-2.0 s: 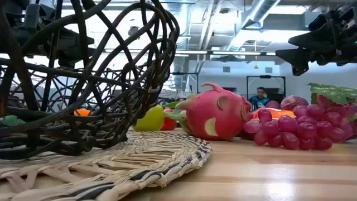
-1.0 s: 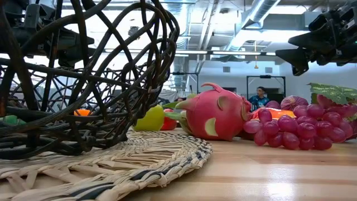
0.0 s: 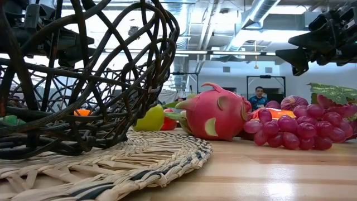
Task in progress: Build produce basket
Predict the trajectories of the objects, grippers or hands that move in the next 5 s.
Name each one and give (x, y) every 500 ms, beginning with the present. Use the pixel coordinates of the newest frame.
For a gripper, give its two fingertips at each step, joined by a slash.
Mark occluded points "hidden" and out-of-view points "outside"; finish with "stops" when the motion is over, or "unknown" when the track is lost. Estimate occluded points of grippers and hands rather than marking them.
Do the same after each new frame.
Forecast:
watermelon slice: (22, 121) (22, 121) (22, 121) (22, 121) (22, 121) (22, 121) (22, 121) (35, 118) (76, 87) (115, 46) (93, 40)
robot's left gripper: (103, 47)/(99, 38) (103, 48)/(101, 38) (108, 24)/(103, 7) (100, 64)/(110, 59) (55, 86)/(68, 89) (44, 91)/(57, 98) (35, 114)/(46, 122) (49, 113)/(55, 117) (103, 86)/(108, 87) (119, 27)/(120, 18) outside
robot's right gripper: (288, 45)/(276, 58) (287, 49)/(275, 55) (288, 36)/(276, 51) (286, 32)/(276, 52) (286, 31)/(276, 52) (282, 34)/(274, 54) (282, 34)/(274, 54) (282, 34)/(274, 54) (281, 34)/(274, 54) (280, 37)/(273, 57) (280, 38)/(273, 57)

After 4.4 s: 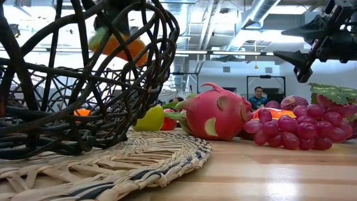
watermelon slice: (119, 47) (97, 41) (76, 35) (57, 39) (47, 81) (39, 78) (39, 102) stops
robot's left gripper: (126, 36)/(129, 29) outside outside (59, 31)/(47, 10) (46, 59)/(31, 38) (39, 60)/(4, 18) (78, 31)/outside (132, 7)/(140, 2) (109, 35)/(123, 37) (95, 76)/(109, 79) (87, 92)/(103, 94)
robot's right gripper: (280, 37)/(273, 56) (280, 38)/(273, 57) (280, 40)/(274, 59) (280, 45)/(274, 64) stops

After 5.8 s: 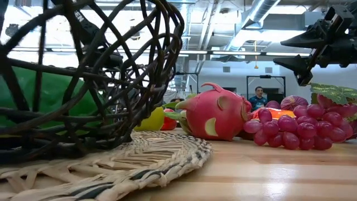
watermelon slice: (41, 102) (40, 102) (41, 102) (41, 102) (41, 102) (41, 102) (40, 101) (45, 97) stops
robot's left gripper: (86, 104)/(103, 107) (84, 100)/(101, 104) (82, 102)/(99, 105) (83, 104)/(101, 106) (104, 98)/(118, 96) (93, 86)/(108, 87) (87, 101)/(102, 103) (106, 104)/(119, 102) (124, 84)/(136, 83) (123, 86)/(140, 86) (119, 97)/(136, 98)
robot's right gripper: (280, 47)/(274, 64) (280, 47)/(274, 64) (280, 47)/(274, 64) (280, 47)/(274, 64) (281, 27)/(273, 46) (257, 36)/(255, 53) (255, 27)/(251, 44) (255, 26)/(251, 44) (255, 27)/(251, 44) (255, 28)/(251, 45) (257, 31)/(253, 48)

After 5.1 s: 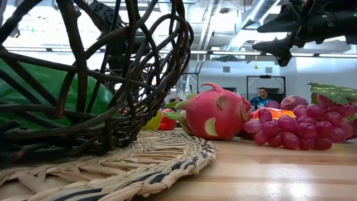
orange: hidden hidden hidden (122, 114) (144, 87) (123, 33) (99, 38) (91, 71) (98, 94) (101, 103) (101, 103)
robot's left gripper: (119, 99)/(137, 99) (117, 103)/(134, 103) (119, 113)/(137, 113) (125, 111)/(140, 110) (149, 82)/(162, 75) (151, 24)/(165, 1) (109, 47)/(129, 24) (105, 80)/(122, 68) (116, 78)/(142, 59) (149, 29)/(169, 3) (143, 66)/(162, 61)
robot's right gripper: (257, 31)/(253, 48) (257, 32)/(253, 49) (257, 32)/(253, 49) (257, 32)/(253, 49) (258, 34)/(253, 51) (258, 37)/(254, 53) (258, 37)/(255, 54) (259, 39)/(255, 56) (259, 39)/(256, 56) stops

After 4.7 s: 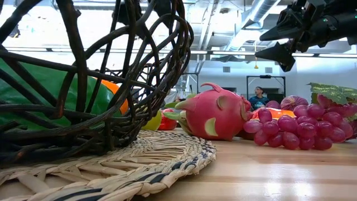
yellow-green pear: (146, 119) (146, 119) (146, 119) (152, 119) (153, 119) (163, 108) (172, 74) (165, 40) (151, 10) (139, 2) hidden
robot's left gripper: (154, 40)/(173, 27) (142, 78)/(163, 71) (141, 93)/(163, 90) (139, 108)/(161, 106) (143, 107)/(160, 106) (153, 98)/(168, 96) (164, 66)/(176, 62) (166, 31)/(178, 23) (143, 3)/outside outside outside

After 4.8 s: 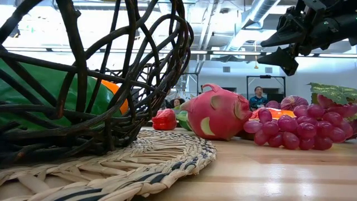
yellow-green pear: hidden hidden (90, 3) (84, 6) (77, 29) (71, 31) (61, 48) hidden hidden hidden hidden
robot's left gripper: outside outside outside (81, 6)/outside (76, 33)/(82, 17) (71, 30)/(73, 7) (68, 43)/(67, 26) (60, 57)/(56, 46) (81, 44)/(81, 27) (151, 45)/(169, 39) (159, 77)/(178, 71)

